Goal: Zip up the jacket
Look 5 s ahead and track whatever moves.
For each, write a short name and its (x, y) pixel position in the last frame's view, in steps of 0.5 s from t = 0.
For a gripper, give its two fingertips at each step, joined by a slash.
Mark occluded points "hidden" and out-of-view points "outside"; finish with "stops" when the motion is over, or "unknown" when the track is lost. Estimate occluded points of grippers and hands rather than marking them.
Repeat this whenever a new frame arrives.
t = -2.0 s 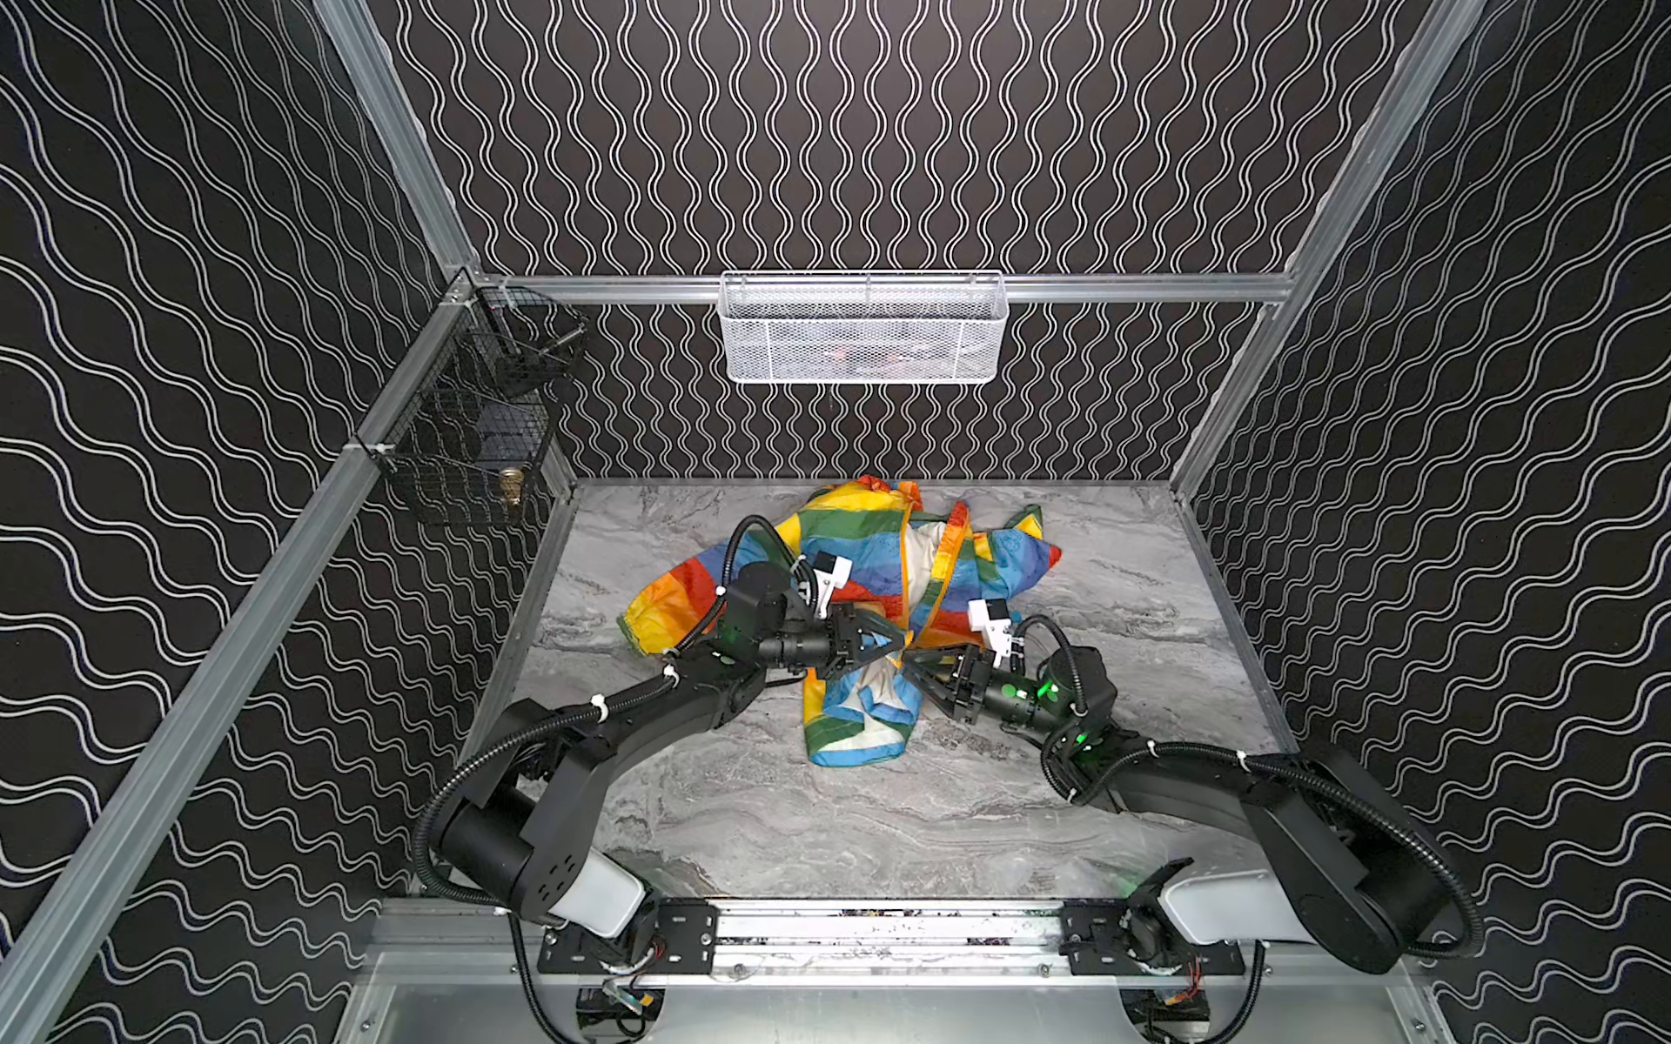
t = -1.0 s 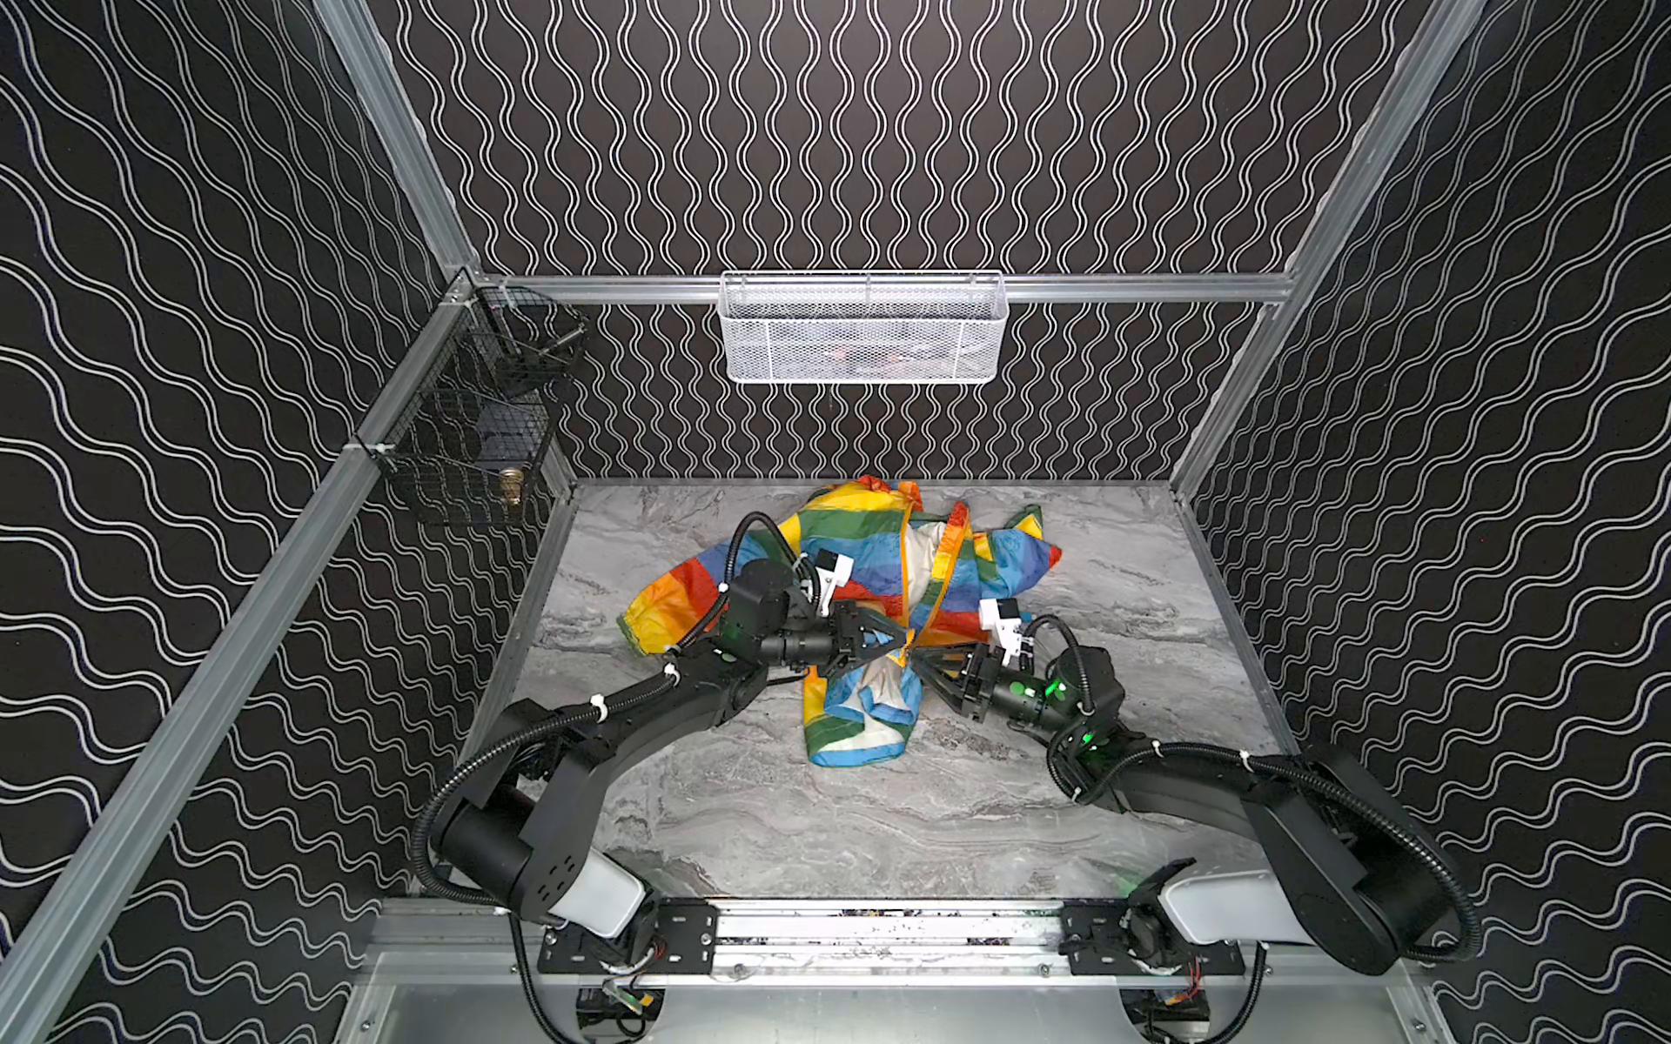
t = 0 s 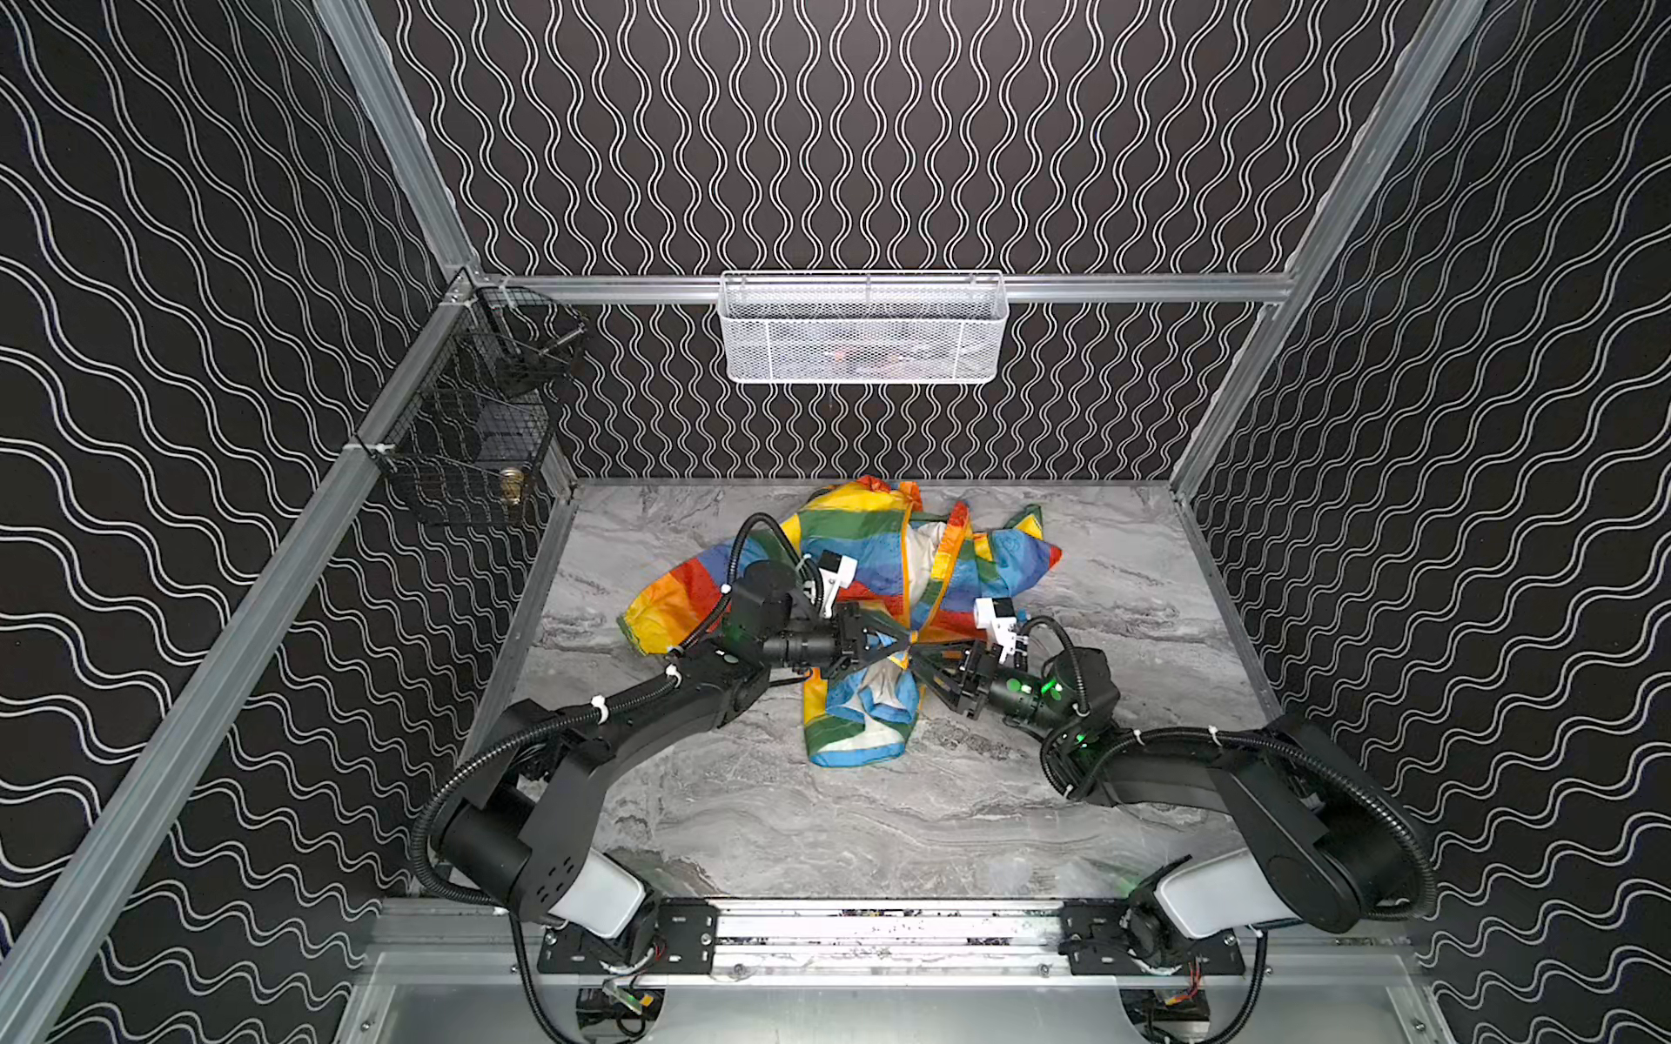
robot's left gripper: (908, 642)/(908, 642) (907, 643)/(908, 643) (907, 644)/(908, 644) (905, 646)/(905, 646) (901, 649)/(902, 648) (895, 653)/(904, 646) (857, 669)/(877, 660) (881, 714)/(902, 698) (884, 692)/(901, 675) (882, 681)/(893, 669) (883, 676)/(887, 672)

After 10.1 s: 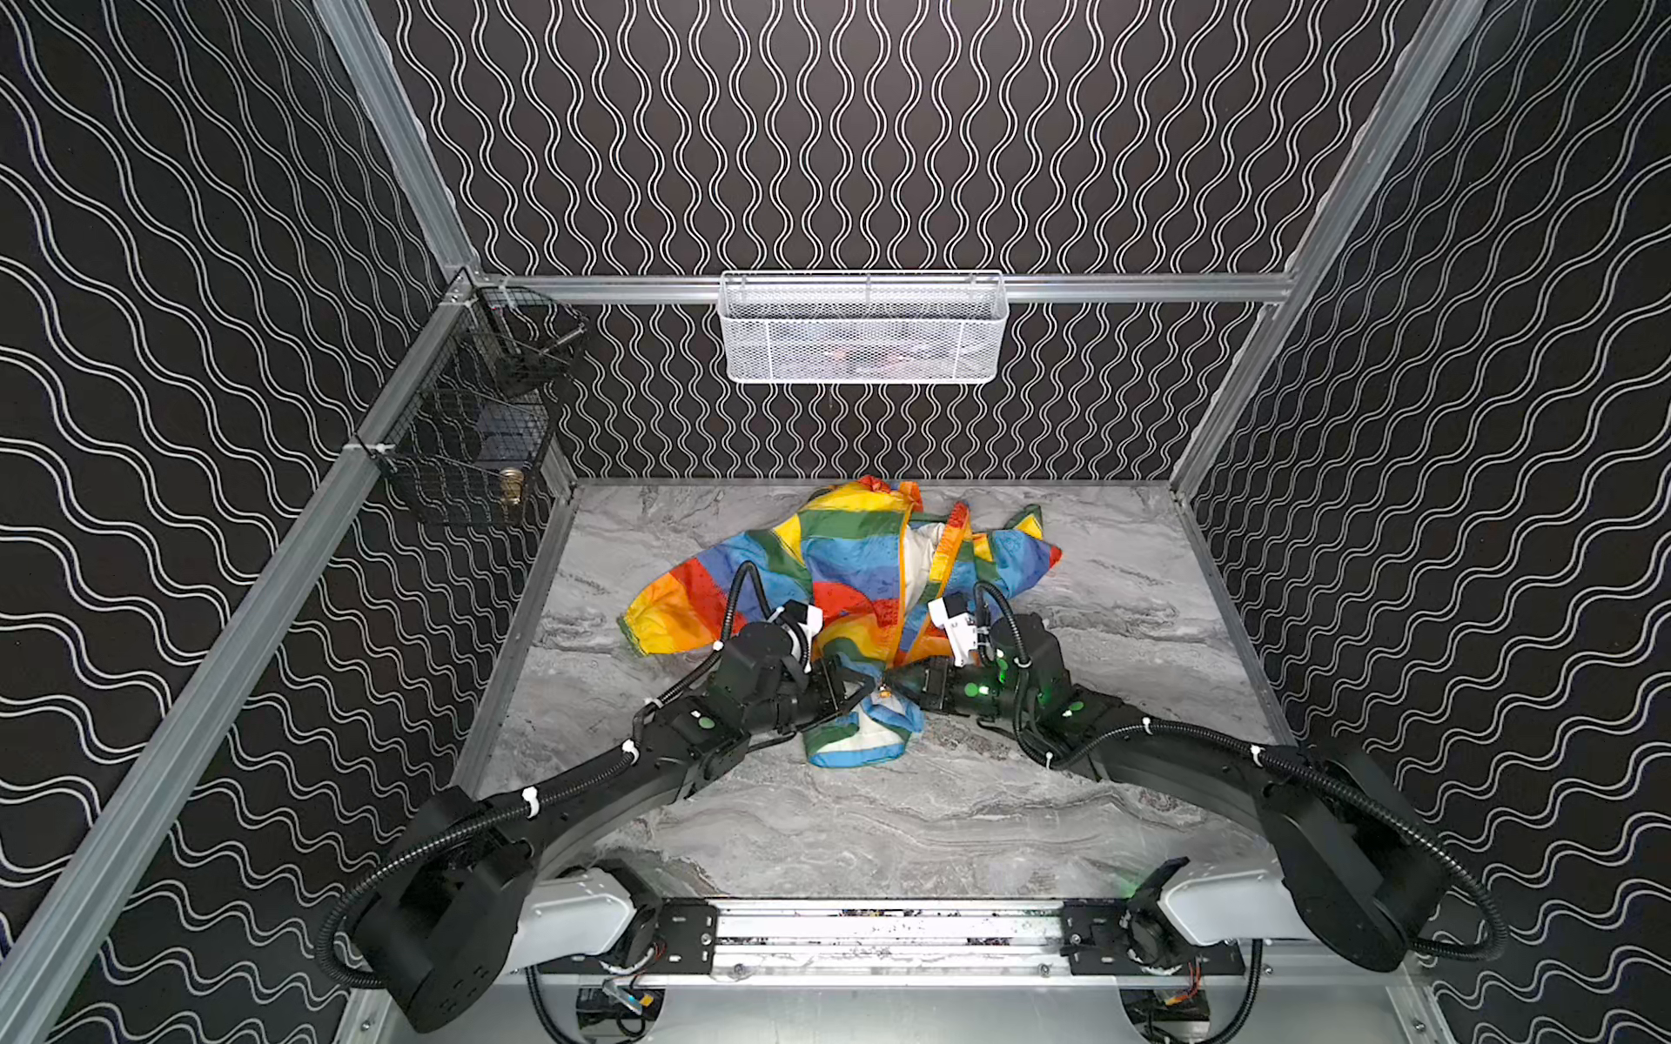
robot's left gripper: (873, 683)/(873, 683) (875, 610)/(876, 610) (889, 535)/(890, 535) (863, 611)/(863, 611) (849, 632)/(850, 632) (823, 675)/(823, 674) (801, 718)/(815, 704) (814, 713)/(827, 696) (825, 703)/(837, 687) (829, 690)/(836, 682) (828, 688)/(829, 686)
robot's right gripper: (885, 677)/(885, 677) (894, 615)/(894, 615) (902, 550)/(902, 550) (886, 616)/(886, 616) (871, 634)/(871, 634) (845, 674)/(846, 674) (842, 695)/(842, 695) stops

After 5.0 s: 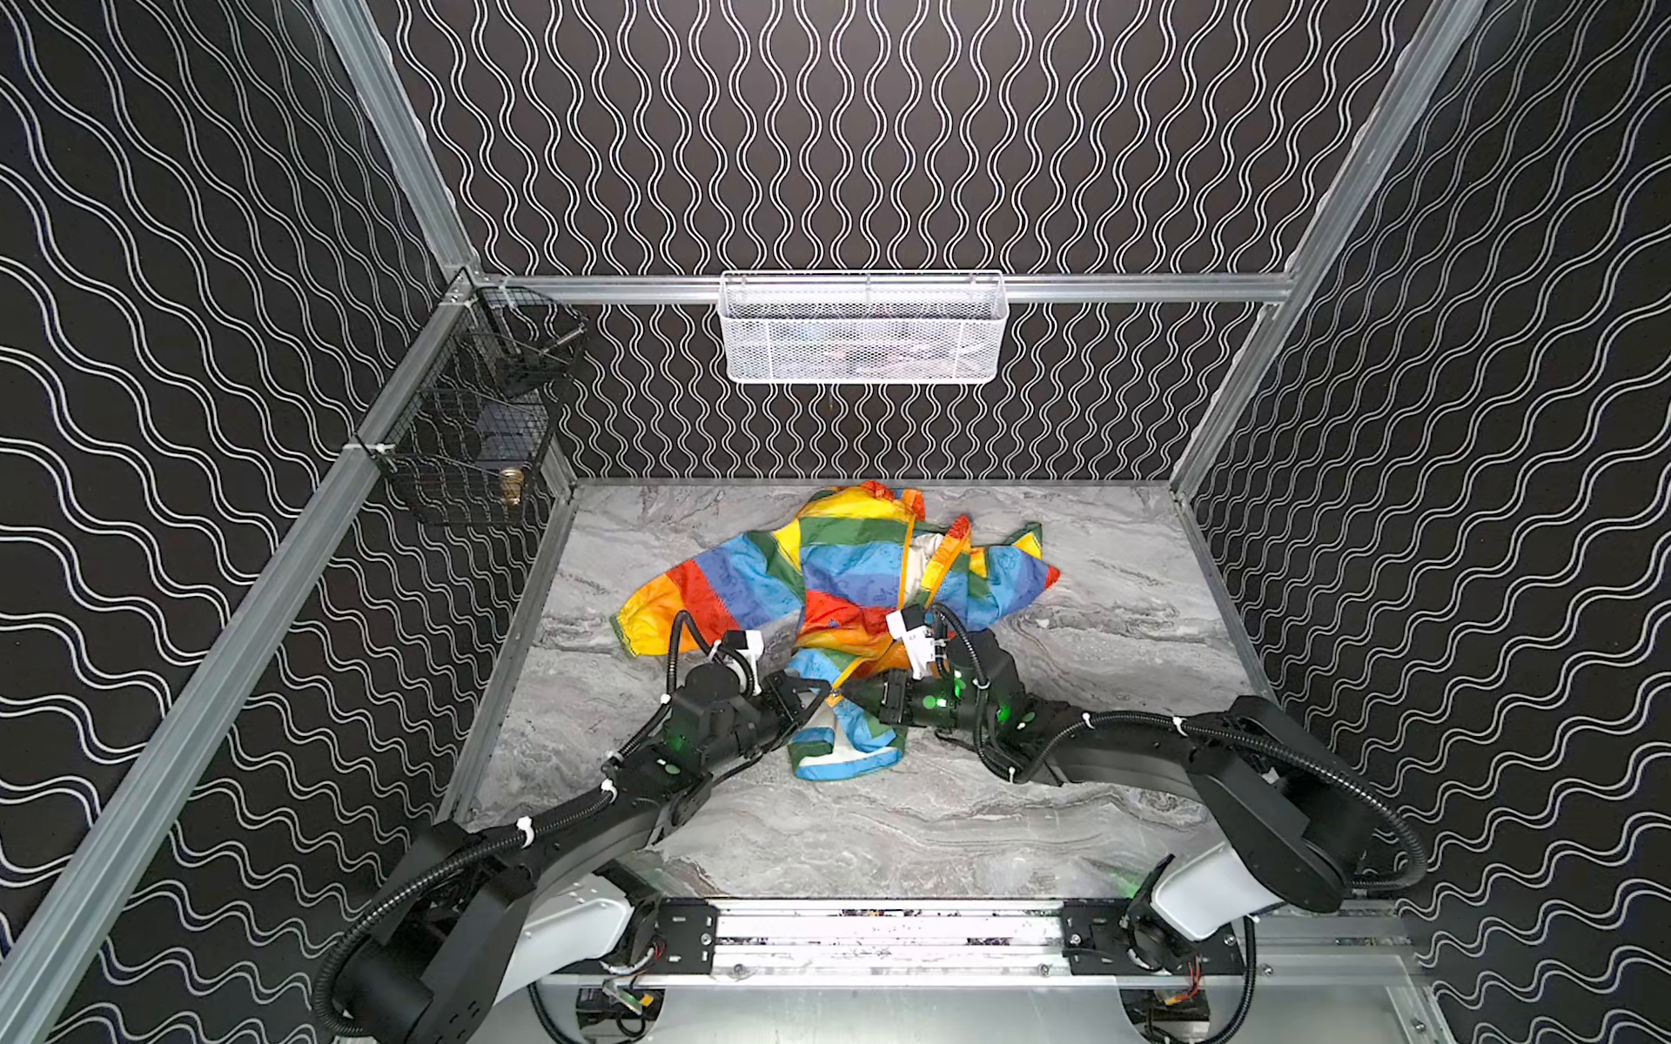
rainbow striped jacket: (838, 600) (838, 600) (838, 600) (838, 600) (837, 603) (833, 611) (816, 617) (778, 622) (781, 626) (787, 627) (833, 632)
robot's left gripper: (828, 688)/(829, 687) (832, 680)/(833, 679) (832, 682)/(832, 681) (837, 683)/(837, 683) (831, 687)/(831, 687) (802, 690)/(802, 690) (752, 669)/(754, 669) (702, 653)/(702, 652) (698, 647)/(699, 646) (703, 648)/(705, 647) (720, 641)/(721, 640)
robot's right gripper: (843, 691)/(843, 691) (848, 681)/(848, 681) (850, 675)/(850, 675) (860, 671)/(860, 671) (865, 657)/(870, 658) (996, 558)/(1030, 584) (977, 602)/(989, 612) (920, 660)/(937, 673) (946, 577)/(968, 599) (929, 597)/(936, 607) (996, 592)/(996, 593)

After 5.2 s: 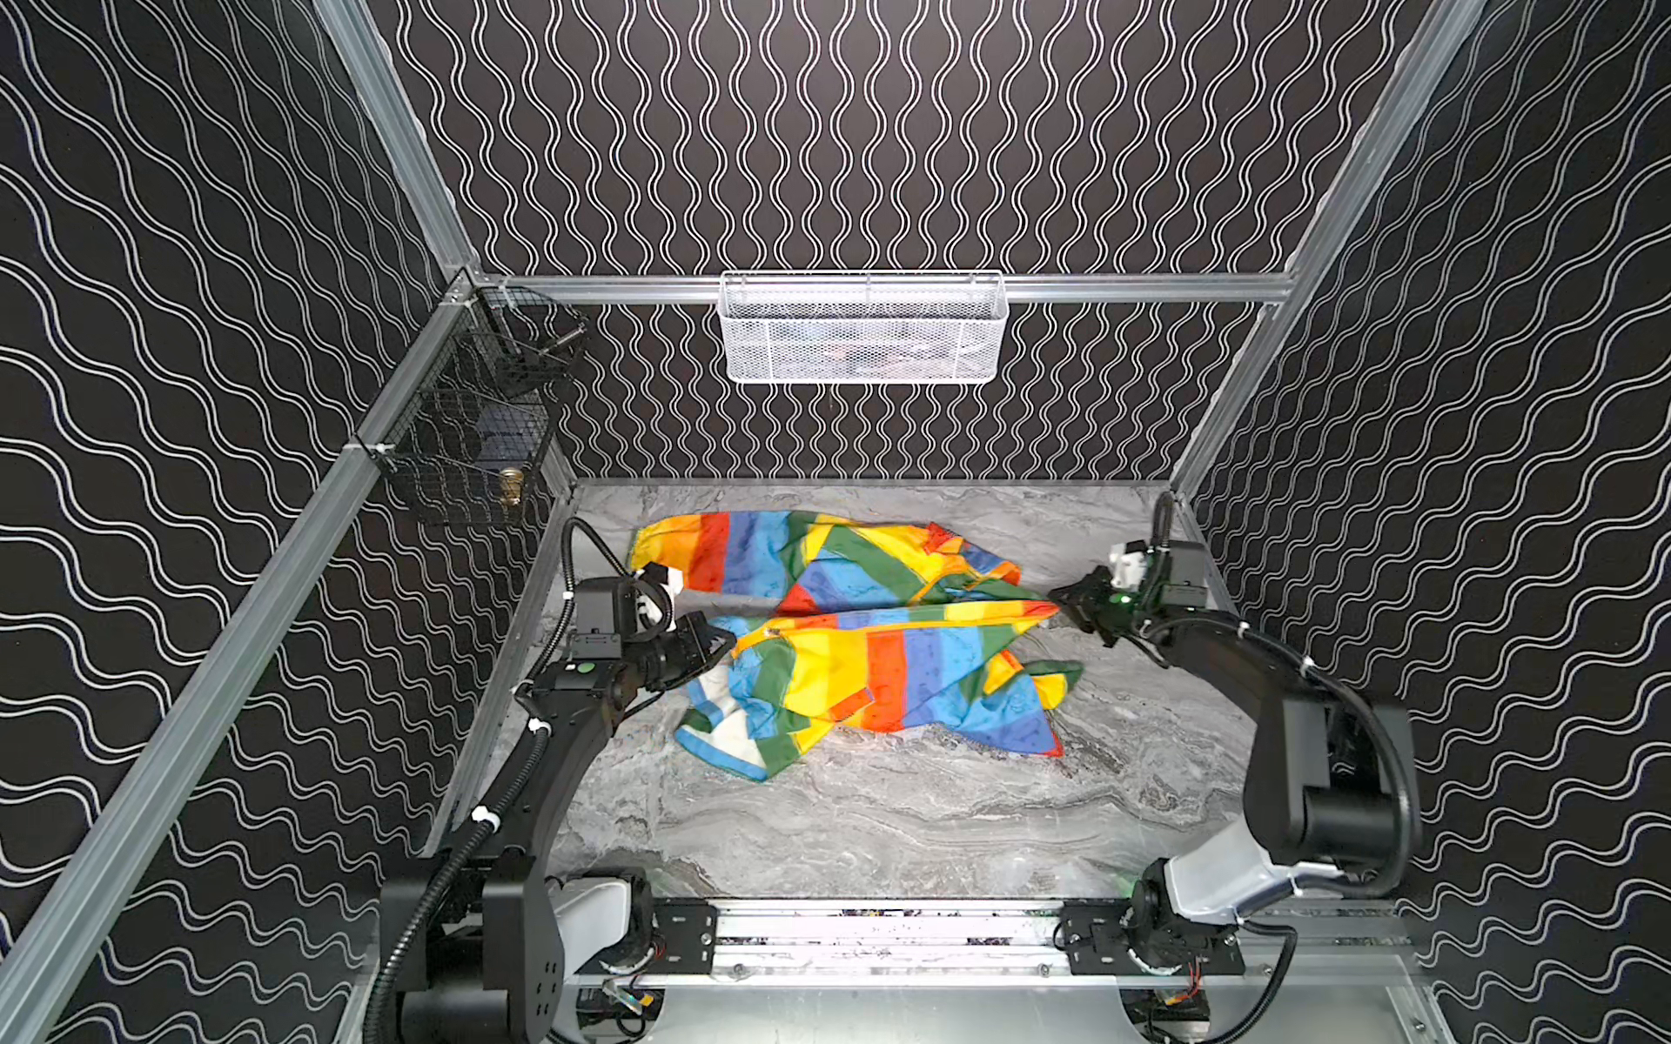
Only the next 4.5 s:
rainbow striped jacket: (851, 634) (884, 636) (885, 637) (885, 637) (885, 637) (885, 637) (890, 635) stops
robot's left gripper: (734, 639)/(735, 638) (754, 667)/(755, 666) (752, 682)/(752, 682) (752, 682)/(752, 682) (752, 684)/(752, 684) (752, 688)/(752, 688) (752, 689)/(752, 688) (752, 687)/(753, 687) (752, 674)/(753, 673) (753, 673)/(754, 673)
robot's right gripper: (1051, 595)/(1052, 596) (1050, 597)/(1052, 599) (1024, 554)/(1047, 575) (988, 553)/(1011, 575) (980, 560)/(993, 575) (985, 549)/(985, 549) (1004, 500)/(1005, 500) (1042, 510)/(1042, 510) (1038, 578)/(1038, 578) (1062, 577)/(1075, 594)

